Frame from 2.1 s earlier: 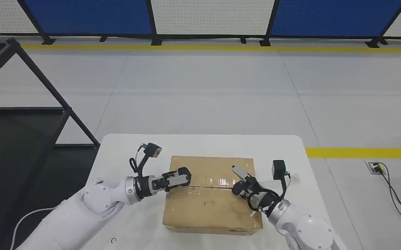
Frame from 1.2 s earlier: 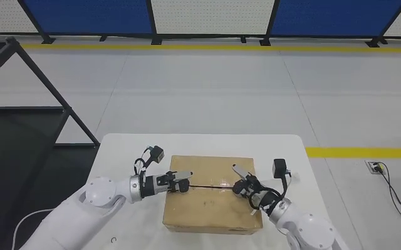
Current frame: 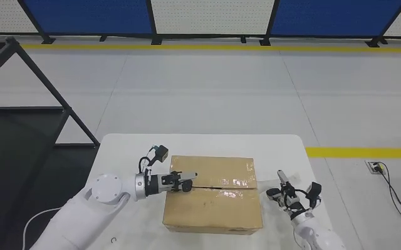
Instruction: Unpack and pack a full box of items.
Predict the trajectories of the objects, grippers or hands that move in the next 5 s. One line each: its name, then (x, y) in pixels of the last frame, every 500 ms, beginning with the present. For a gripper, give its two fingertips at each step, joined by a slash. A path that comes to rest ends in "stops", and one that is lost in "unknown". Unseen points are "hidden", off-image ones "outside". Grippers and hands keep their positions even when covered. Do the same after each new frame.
clear tape strip: (278, 183) (283, 181) (296, 174) (298, 168) (284, 167) (258, 166) (231, 170) (215, 181) (212, 183) (212, 188) (211, 191)
robot's left gripper: (190, 183)/(196, 173) (190, 184)/(196, 176) (190, 184)/(196, 176) (188, 183)/(193, 174) (183, 182)/(185, 173) (176, 181)/(175, 171) (172, 180)/(169, 169) (169, 181)/(164, 170) stops
robot's right gripper: (280, 170)/(270, 191) (296, 161)/(279, 177) (317, 155)/(299, 169) (308, 154)/(297, 166) (267, 157)/(269, 164) (225, 162)/(239, 168) (197, 168)/(218, 172) (176, 176)/(202, 179) (176, 175)/(201, 178) (182, 187)/(207, 190) (196, 193)/(216, 200)

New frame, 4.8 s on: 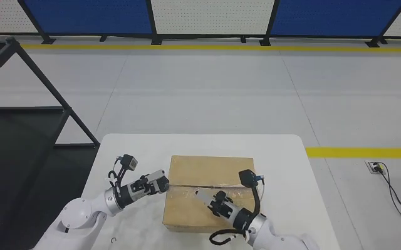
clear tape strip: (211, 191) (211, 191) (211, 190) (211, 189) (211, 189) (212, 189) (212, 188) (212, 186) stops
robot's left gripper: (167, 182)/(162, 171) (168, 182)/(164, 173) (172, 179)/(171, 176) (172, 176)/(172, 176) (167, 186)/(164, 182) (170, 186)/(170, 185) (173, 183)/(173, 183) (172, 177)/(172, 177) (172, 178)/(172, 178) (173, 179)/(173, 179) (171, 181)/(172, 174)
robot's right gripper: (196, 193)/(217, 197) (194, 189)/(213, 197) (197, 186)/(214, 195) (195, 186)/(210, 194) (194, 184)/(210, 192) (195, 182)/(211, 191) (196, 182)/(211, 191) (200, 180)/(213, 189) (208, 170)/(214, 181) (201, 166)/(211, 181) (201, 167)/(212, 183)

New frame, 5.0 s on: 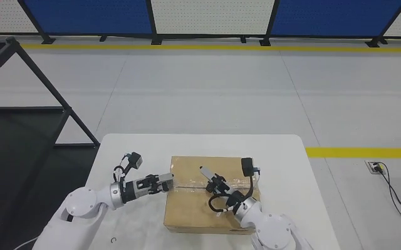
robot's left gripper: (171, 181)/(172, 174) (169, 174)/(162, 167) (178, 173)/(166, 167) (179, 178)/(175, 166) (174, 179)/(171, 168) (171, 179)/(166, 167) (173, 180)/(168, 169) (173, 180)/(167, 169) (173, 180)/(168, 169) (174, 179)/(170, 168) (175, 179)/(171, 168)
robot's right gripper: (201, 167)/(212, 183) (203, 166)/(213, 183) (205, 166)/(214, 183) (204, 167)/(212, 184) (197, 166)/(206, 183) (184, 167)/(193, 185) (192, 176)/(193, 177) (195, 183)/(195, 183) (209, 179)/(209, 179) (232, 180)/(232, 180) (255, 178)/(255, 178)

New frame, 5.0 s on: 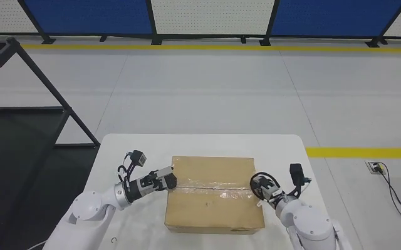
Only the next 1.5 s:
robot's left gripper: (175, 179)/(171, 168) (175, 178)/(171, 167) (175, 175)/(169, 166) (180, 184)/(179, 172)
robot's right gripper: (255, 178)/(255, 178) (261, 174)/(261, 175) (270, 176)/(270, 176) (266, 175)/(266, 175)

